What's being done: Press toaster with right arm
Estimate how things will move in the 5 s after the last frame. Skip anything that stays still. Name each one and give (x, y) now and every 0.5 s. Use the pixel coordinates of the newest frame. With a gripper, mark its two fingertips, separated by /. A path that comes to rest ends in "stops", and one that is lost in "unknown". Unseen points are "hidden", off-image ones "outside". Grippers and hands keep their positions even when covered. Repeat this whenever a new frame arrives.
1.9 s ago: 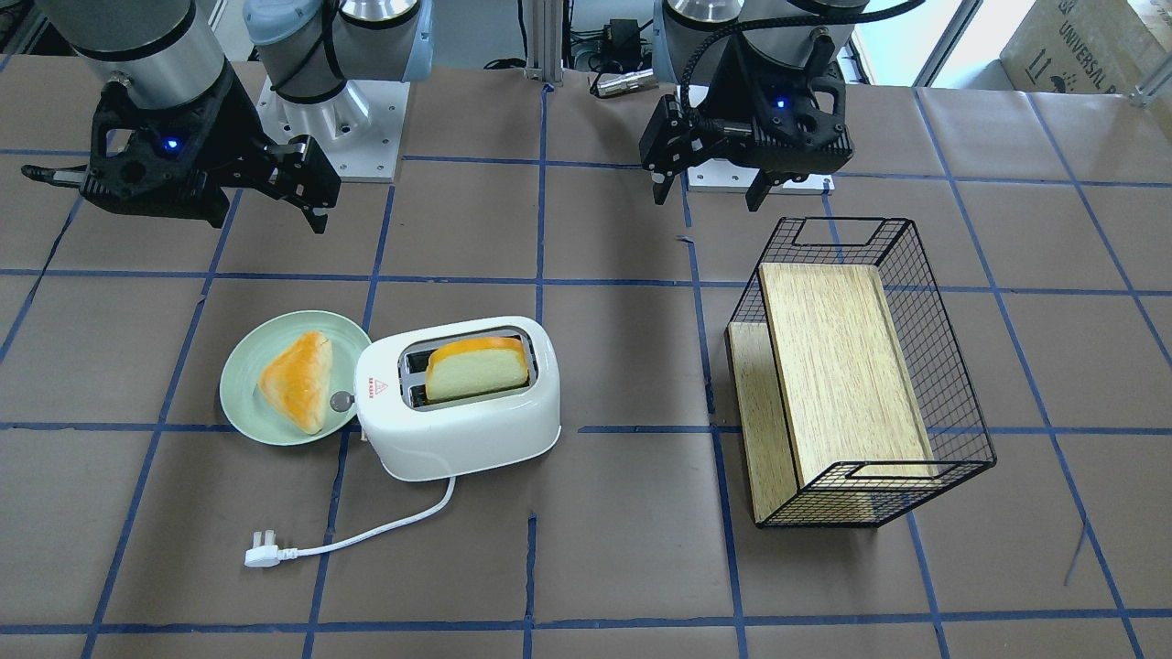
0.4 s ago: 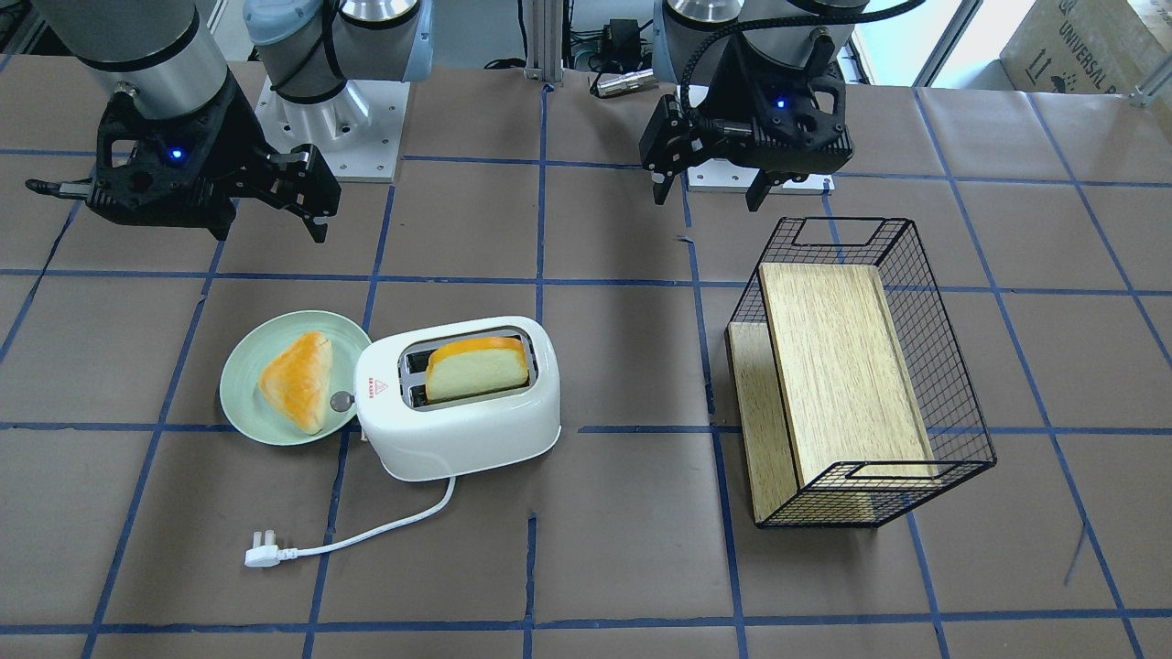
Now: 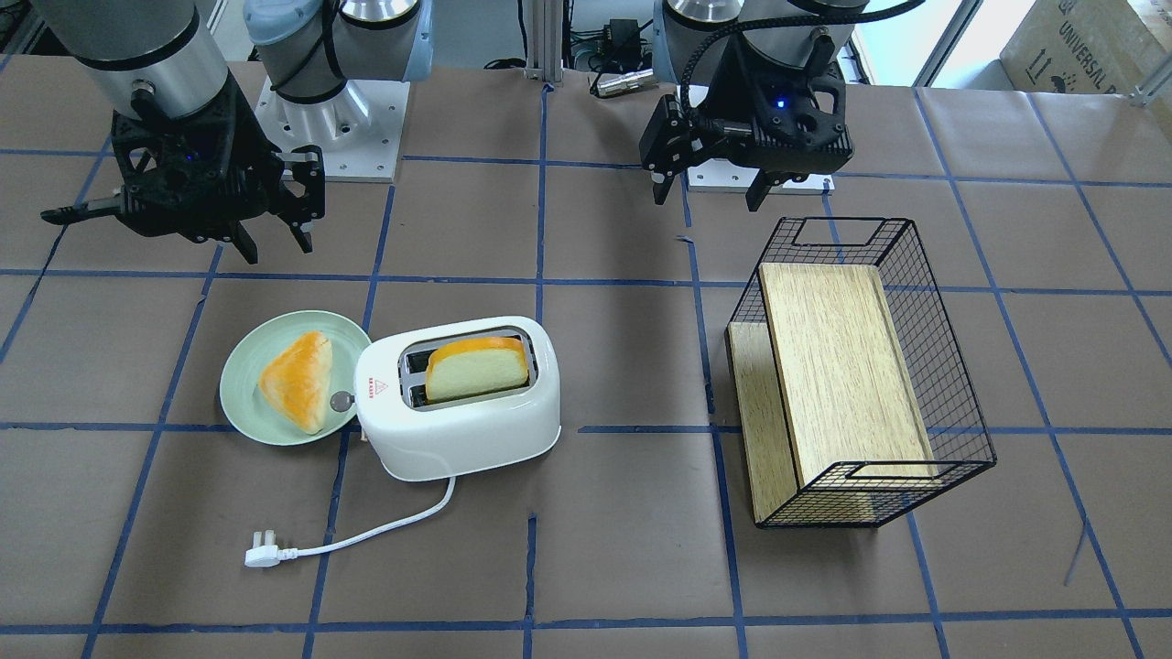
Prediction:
grey toaster lever: (342, 401) (342, 401) (342, 401) (342, 401) (342, 401) (343, 405) (344, 409) (345, 414) (346, 417) stops
left gripper: (251, 260)/(308, 251) (271, 317)/(294, 303) (288, 345)/(305, 332) (305, 370)/(317, 360) (323, 395)/(330, 387) (328, 404)/(336, 396) (333, 411)/(340, 403) (336, 417)/(343, 408) stops

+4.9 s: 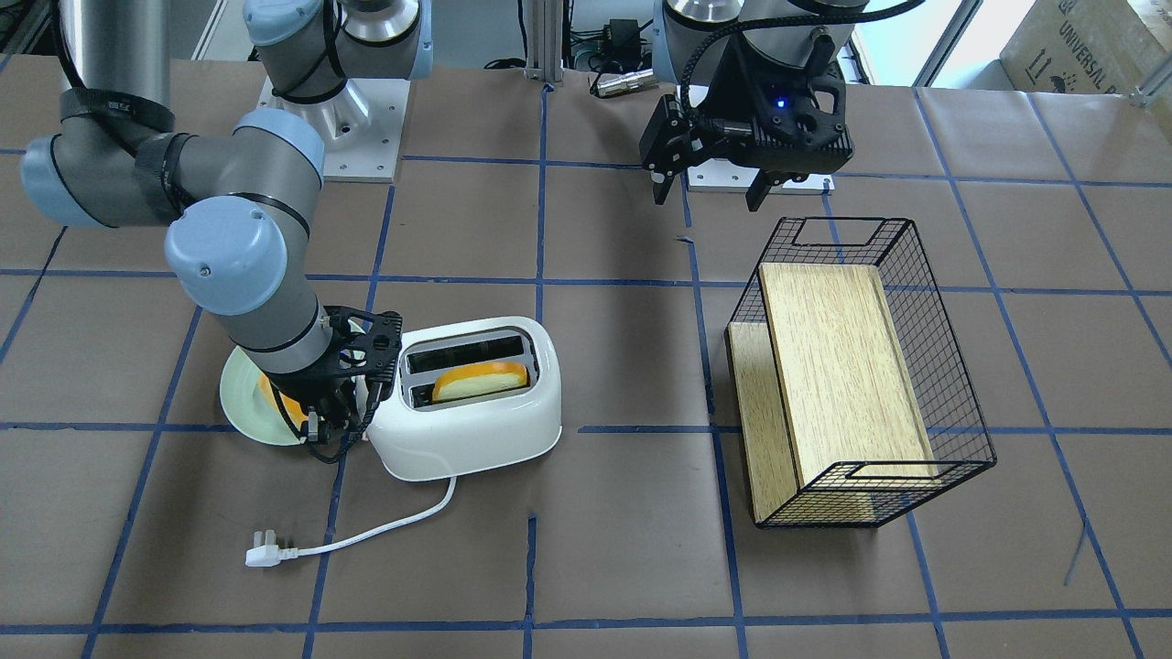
grey toaster lever: (348, 425) (348, 426) (347, 422) (344, 408) stops
left gripper: (341, 425)/(348, 416) (341, 426)/(348, 417) (337, 421)/(345, 411) (329, 404)/(336, 395) (310, 366)/(318, 354) (290, 314)/(307, 288) (280, 281)/(323, 241) (257, 253)/(332, 230) (248, 234)/(335, 237) (242, 220)/(337, 241) (242, 220)/(338, 241)

